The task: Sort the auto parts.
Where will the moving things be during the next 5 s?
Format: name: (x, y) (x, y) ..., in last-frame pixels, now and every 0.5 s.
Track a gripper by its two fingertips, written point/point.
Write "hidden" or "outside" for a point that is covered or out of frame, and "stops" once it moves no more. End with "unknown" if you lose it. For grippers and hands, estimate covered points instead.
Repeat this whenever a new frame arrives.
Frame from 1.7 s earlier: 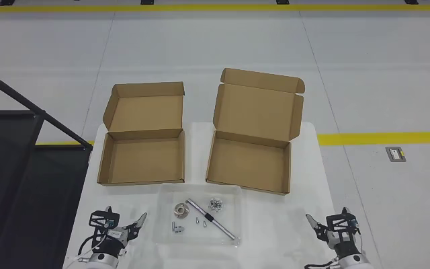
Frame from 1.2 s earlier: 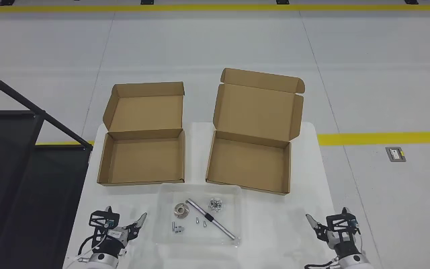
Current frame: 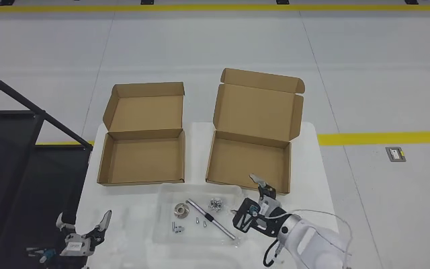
round silver hub: (216, 204) (216, 204) (216, 204) (216, 204) (216, 204) (215, 204) (214, 203) (200, 186) (203, 149) (208, 146) (216, 143)
robot's right gripper: (231, 214)/(255, 172) (229, 214)/(252, 172) (206, 238)/(211, 191) (206, 230)/(213, 191) (208, 227)/(216, 187) (208, 224)/(215, 191) (207, 213)/(211, 197) (199, 197)/(202, 177) (201, 160)/(208, 140) (199, 160)/(208, 141) (217, 145)/(228, 134)

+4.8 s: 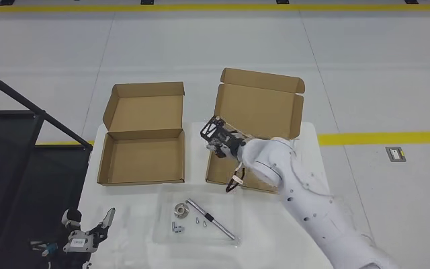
round silver hub: (216, 143) hidden hidden hidden hidden hidden (234, 152) stops
robot's right gripper: (208, 145)/(219, 132) (225, 152)/(235, 142) (227, 156)/(237, 147) (223, 158)/(243, 141) (208, 147)/(233, 124) (190, 169)/(209, 134) (196, 222)/(203, 175) (196, 222)/(203, 175) (193, 235)/(209, 192) (190, 233)/(214, 196) (193, 227)/(216, 195)

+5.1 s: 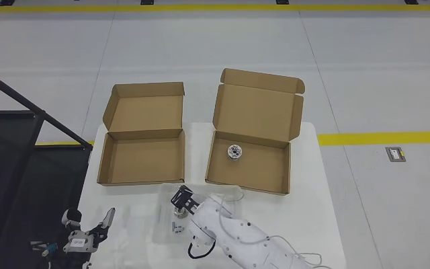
metal rod with black band: hidden hidden hidden hidden hidden (185, 198) (185, 198) (200, 188) (231, 172) (247, 166) (255, 161)
robot's right gripper: (197, 225)/(217, 198) (203, 222)/(215, 206) (204, 222)/(214, 209) (208, 216)/(209, 215) (197, 205)/(197, 204) (185, 197)/(186, 196) (185, 197)/(186, 196) (191, 191)/(192, 190) (232, 170)/(233, 169) (240, 166)/(241, 165) (253, 159)/(253, 158)

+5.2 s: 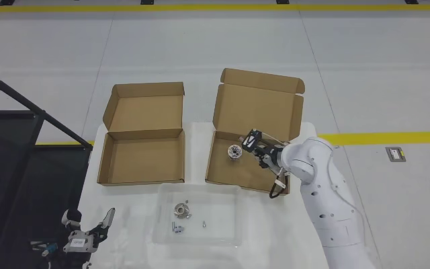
round silver hub: (234, 152) (238, 154) (241, 156) (243, 157) (243, 157) (243, 157) (243, 157) hidden hidden hidden hidden
metal rod with black band: (260, 157) (261, 160) (262, 163) (262, 165) (261, 167) (261, 167) hidden hidden hidden hidden hidden
open cardboard box: (254, 132) (258, 134) (261, 136) stops
robot's right gripper: (256, 156)/(257, 155) (256, 156)/(256, 155) (257, 158)/(257, 158) (260, 162)/(260, 162) (252, 163)/(260, 152) (237, 167)/(245, 144) (214, 200)/(214, 161) (214, 201)/(214, 160) (212, 202)/(212, 161) (190, 210)/(192, 166) (190, 218)/(190, 174)

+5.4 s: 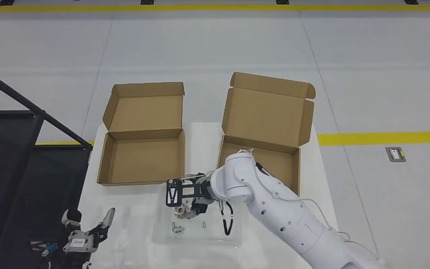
robot's right gripper: (189, 220)/(189, 176) (189, 220)/(189, 176) (186, 226)/(186, 181) (175, 231)/(177, 186) (175, 237)/(179, 192) (186, 234)/(193, 202) (189, 226)/(193, 206) (186, 225)/(191, 207) (187, 221)/(191, 209) (190, 209)/(190, 208) (181, 184)/(181, 184)

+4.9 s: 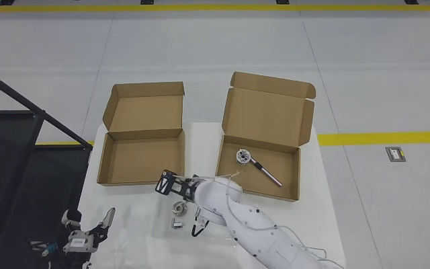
robot's right gripper: (184, 185)/(184, 185) (182, 184)/(182, 184) (220, 164)/(220, 164) (227, 170)/(227, 170) (228, 171)/(228, 170) (224, 174)/(228, 168) (219, 175)/(227, 165) (201, 196)/(208, 178) (197, 222)/(208, 176) (194, 227)/(202, 183) (193, 237)/(204, 196)

